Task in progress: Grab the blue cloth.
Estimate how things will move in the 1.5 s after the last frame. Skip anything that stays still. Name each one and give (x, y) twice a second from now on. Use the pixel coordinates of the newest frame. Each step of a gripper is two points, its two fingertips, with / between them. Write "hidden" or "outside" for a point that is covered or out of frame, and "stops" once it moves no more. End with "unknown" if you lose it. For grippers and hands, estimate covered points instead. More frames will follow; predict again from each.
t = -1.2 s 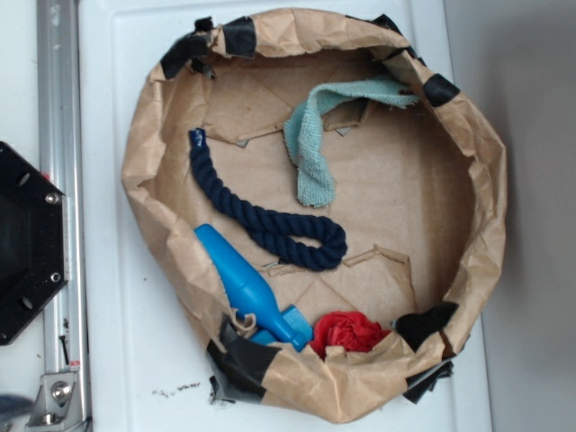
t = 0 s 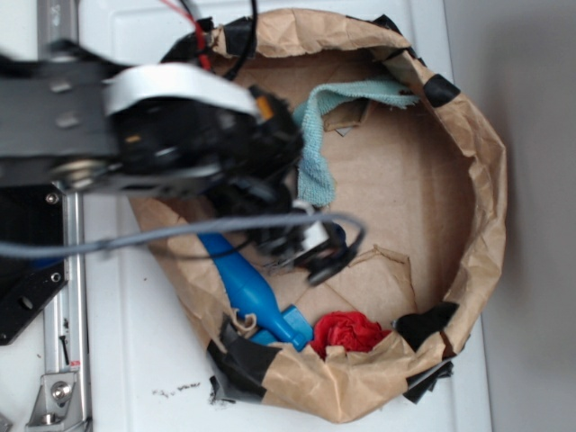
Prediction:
light blue cloth: (328, 128) (333, 126) (327, 152) (311, 207)
black robot gripper: (241, 209)/(254, 162) (292, 167)/(302, 130) (331, 161)/(338, 131) (347, 202)/(353, 173)

